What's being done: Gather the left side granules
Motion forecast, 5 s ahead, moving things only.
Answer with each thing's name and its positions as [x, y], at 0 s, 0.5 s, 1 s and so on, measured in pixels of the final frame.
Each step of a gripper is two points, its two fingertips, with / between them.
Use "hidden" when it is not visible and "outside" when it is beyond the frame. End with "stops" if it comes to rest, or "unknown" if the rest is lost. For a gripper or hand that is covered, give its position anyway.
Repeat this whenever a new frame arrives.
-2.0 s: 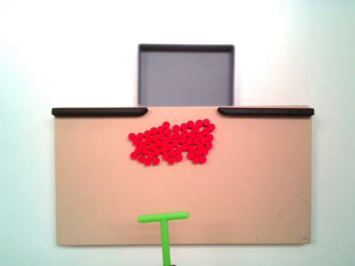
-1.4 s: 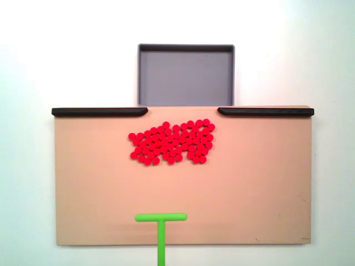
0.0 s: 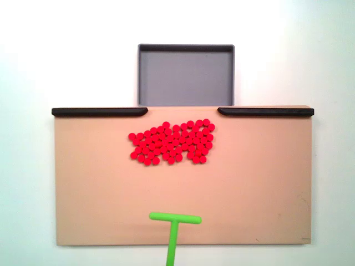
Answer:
green T-shaped pusher with brown handle: [172, 253] [159, 246] [148, 239] [131, 214] [109, 197] [101, 182] [93, 168] [87, 155] [89, 153] [91, 151] [93, 150]
black robot gripper: outside outside [121, 253]/[140, 265] [101, 219]/[113, 240] [79, 195]/[85, 217] [72, 178]/[77, 200] [65, 162]/[69, 183] [60, 148]/[63, 168] [63, 145]/[65, 165] [65, 143]/[67, 162] [68, 141]/[70, 160]

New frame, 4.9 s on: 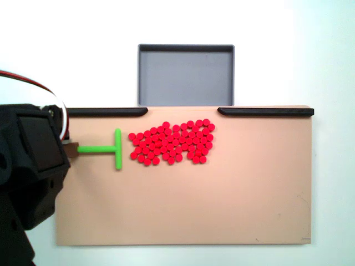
green T-shaped pusher with brown handle: [92, 150] [95, 150] [98, 149] [101, 149] [107, 147] [114, 146] [120, 144] [123, 144] [125, 143] [121, 145] [95, 149]
pile of red granules: [173, 142] [173, 142] [173, 142] [173, 142] [174, 143] [176, 143] [178, 143] stops
black robot gripper: [68, 141]/[69, 160] [70, 141]/[72, 160] [74, 141]/[75, 159] [77, 140]/[78, 159] [83, 139]/[84, 157] [91, 137]/[92, 156] [97, 135]/[98, 154] [101, 134]/[102, 153] [103, 134]/[104, 153] [99, 136]/[100, 154] [69, 141]/[72, 162]

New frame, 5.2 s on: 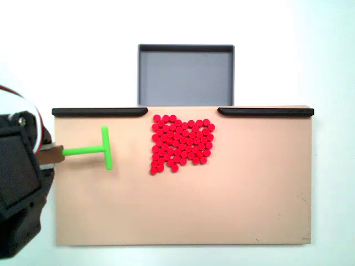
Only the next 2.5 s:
green T-shaped pusher with brown handle: [78, 151] [107, 206] [152, 213] [196, 221] [193, 219] [189, 218]
black robot gripper: [51, 144]/[54, 167] [77, 216]/[96, 236] [130, 232]/[153, 242] [183, 248]/[211, 248] [179, 245]/[207, 246] [176, 242]/[202, 243]

